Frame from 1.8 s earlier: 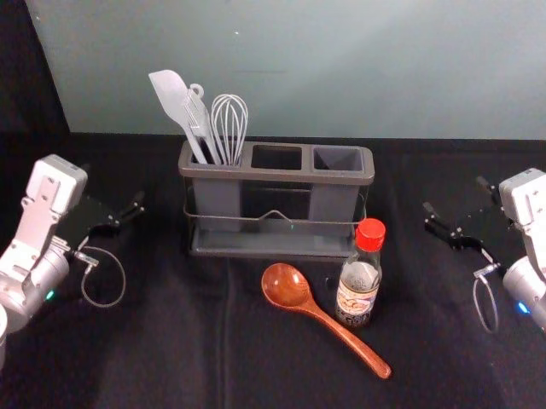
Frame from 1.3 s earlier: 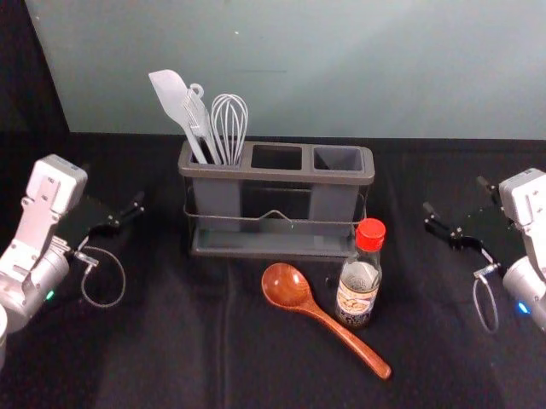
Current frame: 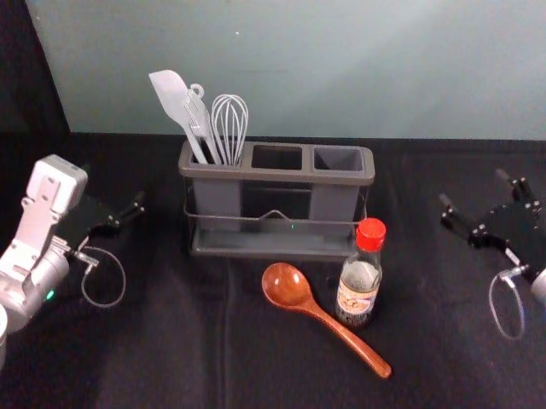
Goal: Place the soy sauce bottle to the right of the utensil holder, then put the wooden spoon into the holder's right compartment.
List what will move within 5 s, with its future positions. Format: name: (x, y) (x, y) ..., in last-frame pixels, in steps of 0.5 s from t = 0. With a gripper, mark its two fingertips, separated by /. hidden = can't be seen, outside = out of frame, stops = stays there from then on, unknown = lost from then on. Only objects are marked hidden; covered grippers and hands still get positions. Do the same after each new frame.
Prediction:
soy sauce bottle with red cap: (360, 276) (360, 276) (360, 276) (360, 276) (360, 276) (360, 276) (360, 276) (388, 262) (424, 245) (439, 219) (423, 205)
robot's right gripper: (443, 201)/(496, 176) (455, 242)/(504, 214) (441, 289)/(479, 250) (399, 295)/(432, 250) (360, 265)/(395, 224) (343, 251)/(379, 212) (346, 248)/(376, 215) (355, 239)/(369, 223) (398, 220)/(413, 204) (450, 180)/(467, 168) (416, 167)/(432, 155)

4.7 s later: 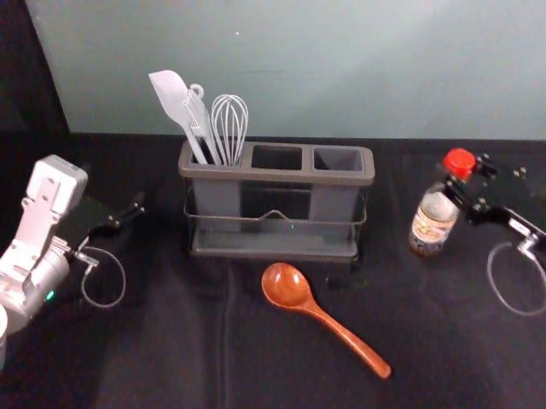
soy sauce bottle with red cap: (439, 206) (413, 204) (408, 204) (404, 207) stops
robot's right gripper: (438, 170)/(454, 158) (410, 169)/(425, 157) (404, 171)/(419, 159) (401, 172)/(416, 160) (393, 178)/(425, 153) (406, 170)/(449, 138) (407, 179)/(450, 138) (337, 260)/(375, 211) (298, 296)/(334, 251) (287, 303)/(323, 266) (277, 310)/(312, 272)

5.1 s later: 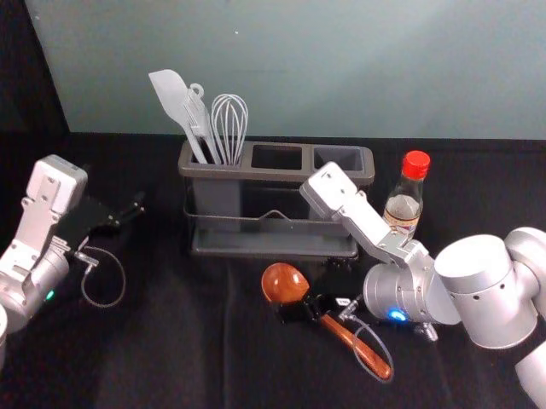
wooden spoon: (317, 313) (317, 313) (316, 313) (316, 313) (315, 313) (311, 303) (315, 241) (335, 130) (333, 71) (313, 60) (305, 69)
robot's right gripper: (276, 310)/(311, 272) (267, 307)/(302, 271) (263, 309)/(298, 272) (263, 310)/(297, 272) (265, 307)/(294, 275) (265, 305)/(294, 274) (252, 239)/(285, 205) (291, 92)/(337, 59) (287, 29)/(336, 1) (264, 30)/(308, 1) (257, 46)/(298, 17)

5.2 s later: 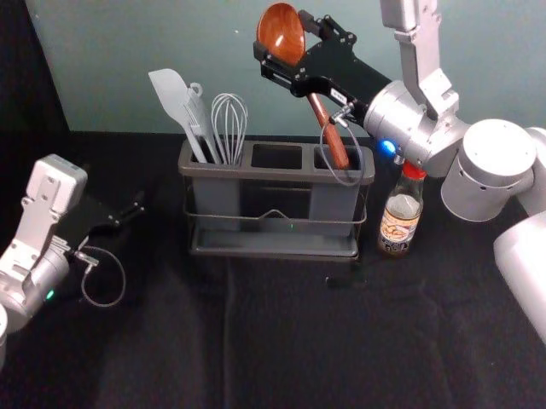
wooden spoon: (305, 75) (311, 99) (331, 124) (340, 154) (337, 166) (326, 163) stops
robot's right gripper: (257, 52)/(297, 23) (269, 75)/(308, 46) (307, 97)/(344, 69) (319, 139)/(353, 111) (316, 145)/(350, 117) (314, 148)/(355, 115) (343, 139)/(394, 108) (388, 192)/(447, 164) (400, 244)/(457, 228) (393, 255)/(448, 239) (393, 255)/(448, 239)

